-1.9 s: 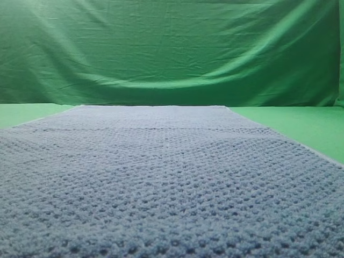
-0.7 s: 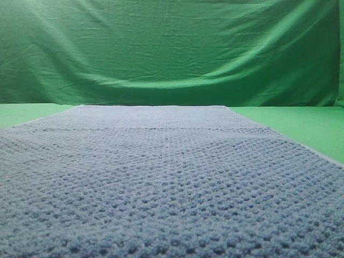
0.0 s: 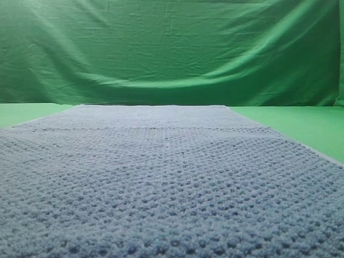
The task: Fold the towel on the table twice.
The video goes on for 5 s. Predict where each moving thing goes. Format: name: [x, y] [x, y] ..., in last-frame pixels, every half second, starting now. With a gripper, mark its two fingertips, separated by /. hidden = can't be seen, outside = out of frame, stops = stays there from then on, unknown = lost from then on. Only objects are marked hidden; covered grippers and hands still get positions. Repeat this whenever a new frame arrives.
left gripper: outside outside outside outside outside [2, 86]/[11, 84] [2, 98]/[17, 97] [1, 117]/[26, 115] [0, 130]/[31, 128] [0, 131]/[30, 130] [10, 130]/[21, 131]
right gripper: outside outside outside outside outside [261, 101]/[268, 101] [251, 108]/[271, 108] [235, 120]/[277, 120] [227, 128]/[280, 128] [231, 129]/[278, 129] [243, 128]/[257, 127]

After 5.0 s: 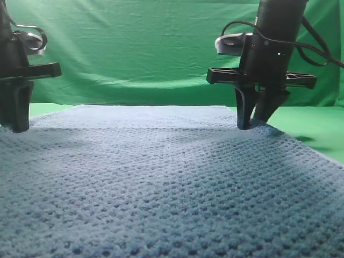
blue knitted towel: [168, 182] [170, 179] [157, 104] [153, 61] [151, 56] [149, 57] [164, 61] [170, 71] [171, 85] [172, 110] [170, 125]
left gripper: [10, 130]/[21, 131] [25, 116]/[34, 117] outside outside outside outside outside outside outside [7, 63]/[15, 60] [16, 96]/[25, 94]
right gripper: [243, 128]/[257, 127] [245, 109]/[255, 107] outside outside outside outside outside outside outside [300, 62]/[311, 61] [265, 97]/[274, 96]

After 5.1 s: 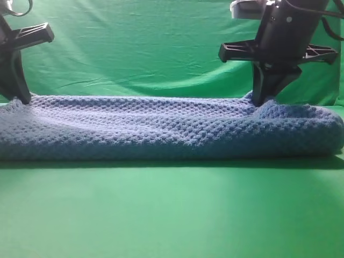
left gripper: [18, 104]/[27, 103] [19, 56]/[63, 37] outside outside outside outside outside outside outside outside outside
right gripper: [257, 105]/[265, 104] [254, 54]/[304, 53] outside outside outside outside outside outside outside outside outside

